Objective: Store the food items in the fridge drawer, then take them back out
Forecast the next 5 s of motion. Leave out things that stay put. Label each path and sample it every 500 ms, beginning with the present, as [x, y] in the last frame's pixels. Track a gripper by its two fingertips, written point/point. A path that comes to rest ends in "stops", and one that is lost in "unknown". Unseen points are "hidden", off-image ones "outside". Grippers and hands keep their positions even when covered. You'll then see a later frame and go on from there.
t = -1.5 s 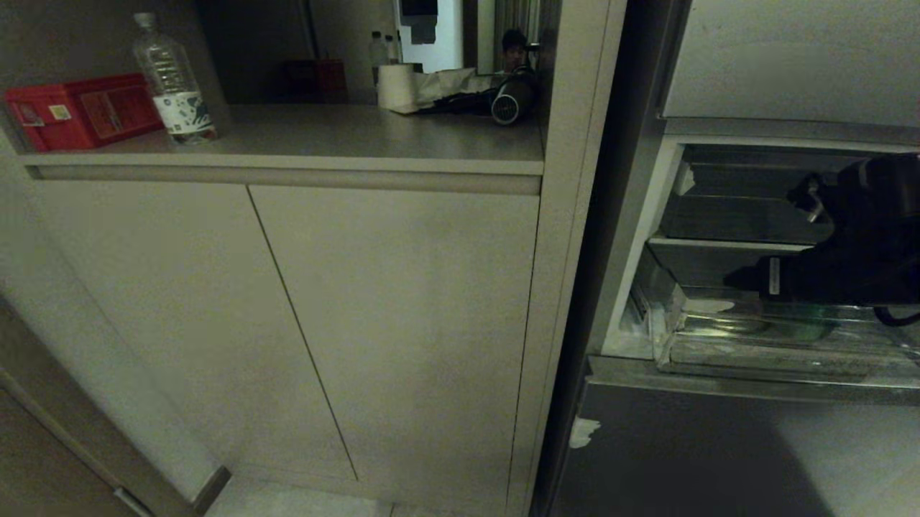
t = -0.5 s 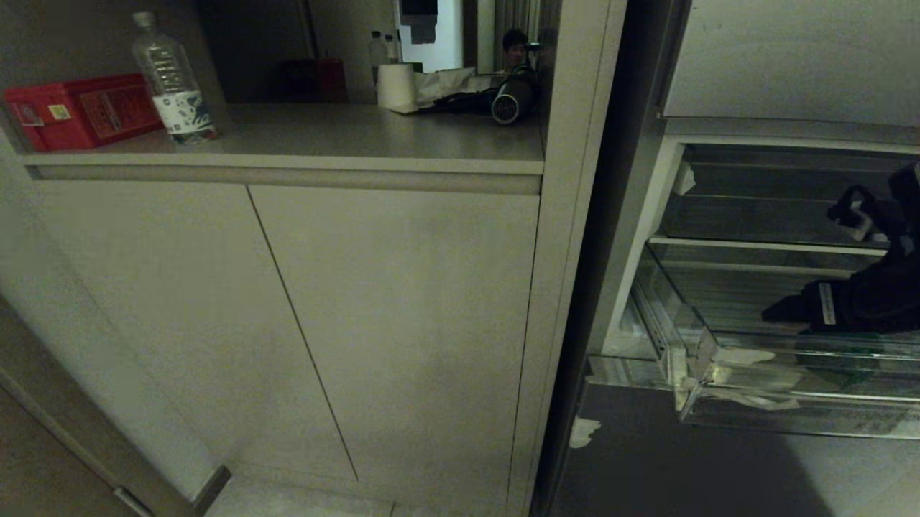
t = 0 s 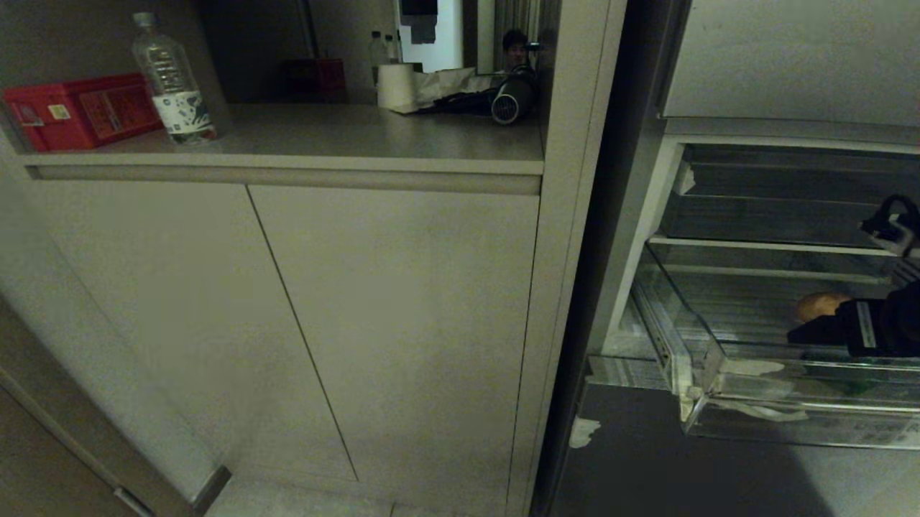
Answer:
dark green avocado: [850, 372] [858, 377] [866, 382] [871, 385] [871, 385] [871, 385] [871, 385] [871, 385] [874, 373] [879, 356] [894, 336]
brown potato: [827, 312] [835, 318] [843, 325] stops
black robot gripper: [786, 337]/[792, 332] [786, 323]/[792, 318] [785, 309]/[791, 305] [782, 302]/[788, 297] [794, 315]/[800, 308] [807, 339]/[812, 326] [802, 359]/[811, 338] [802, 369]/[825, 347] [815, 363]/[828, 344] [832, 348]/[824, 334] [861, 326]/[839, 310]

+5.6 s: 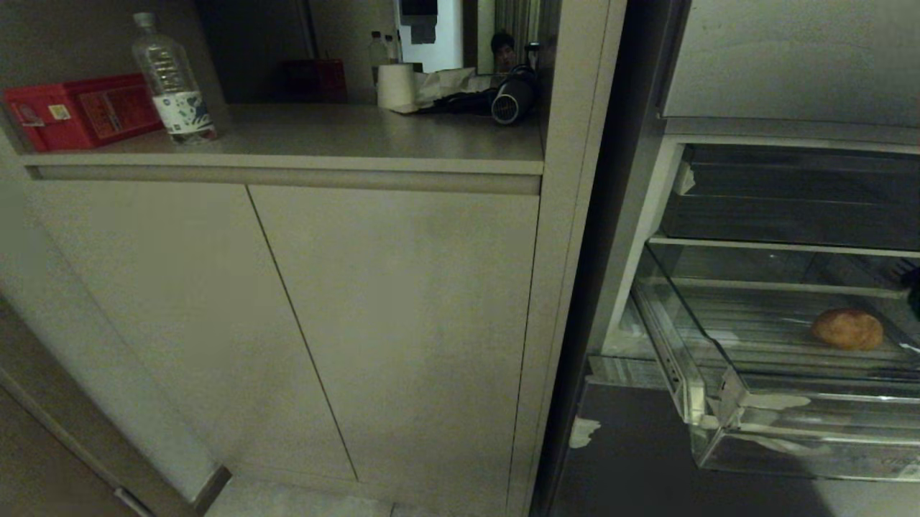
clear plastic fridge drawer: [802, 363] [802, 363] [802, 363] [802, 363] [773, 353] [663, 323] [553, 302] [505, 301] [476, 300] stops
brown potato: [848, 329] [848, 329] [848, 329] [848, 329] [803, 315] [674, 284] [567, 266] [524, 264] [497, 263] stops

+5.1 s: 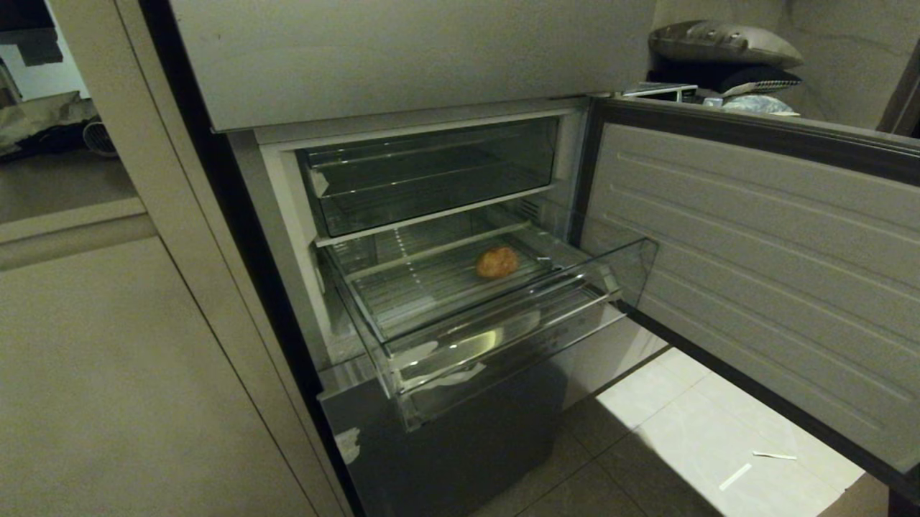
clear plastic fridge drawer: [476, 300] [476, 300] [476, 300] [476, 300] [476, 300] [520, 300] [668, 319] [702, 327] [700, 341] [696, 353] [692, 363]
brown potato: [497, 263] [497, 263] [497, 263] [497, 263] [497, 263] [537, 264] [666, 280] [699, 287] [696, 299] [690, 310] [687, 320]

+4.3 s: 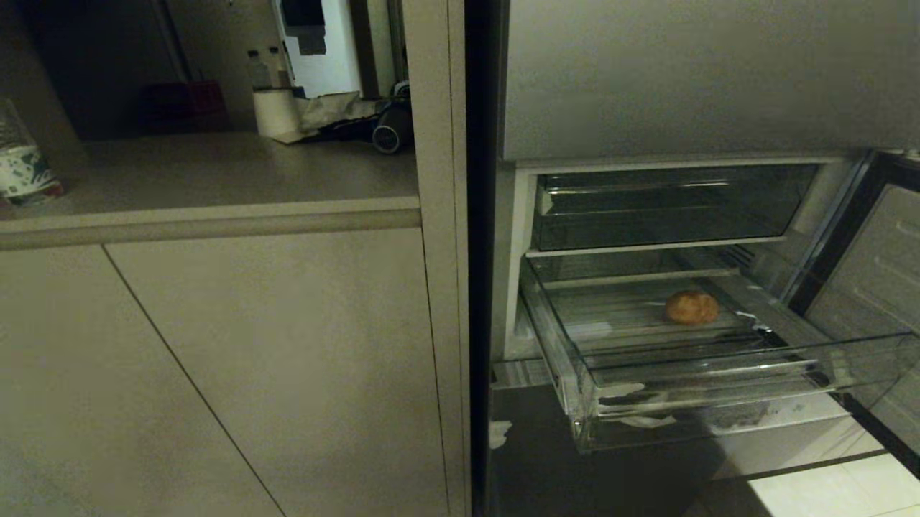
clear plastic fridge drawer: [697, 350] [694, 360] [690, 369] [687, 376] stops
brown potato: [691, 307] [688, 317] [684, 326] stops
black robot gripper: outside outside outside [741, 333]/[743, 329] [697, 332]/[700, 327] [678, 331]/[681, 326] [669, 335]/[674, 326] [661, 340]/[670, 325] stops

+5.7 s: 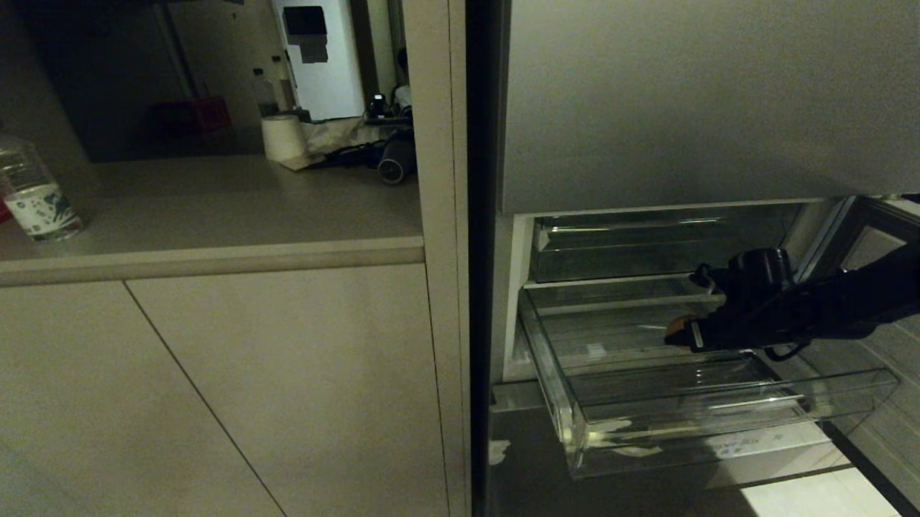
clear plastic fridge drawer: [687, 376] [687, 376] [687, 376] [687, 376] [674, 374] [602, 366] [496, 355] stops
brown potato: [691, 332] [731, 318] [822, 307] hidden hidden hidden hidden hidden hidden hidden hidden
black robot gripper: [663, 342]/[674, 327] [699, 331]/[709, 315] [775, 325]/[786, 307] outside outside outside outside outside outside outside outside

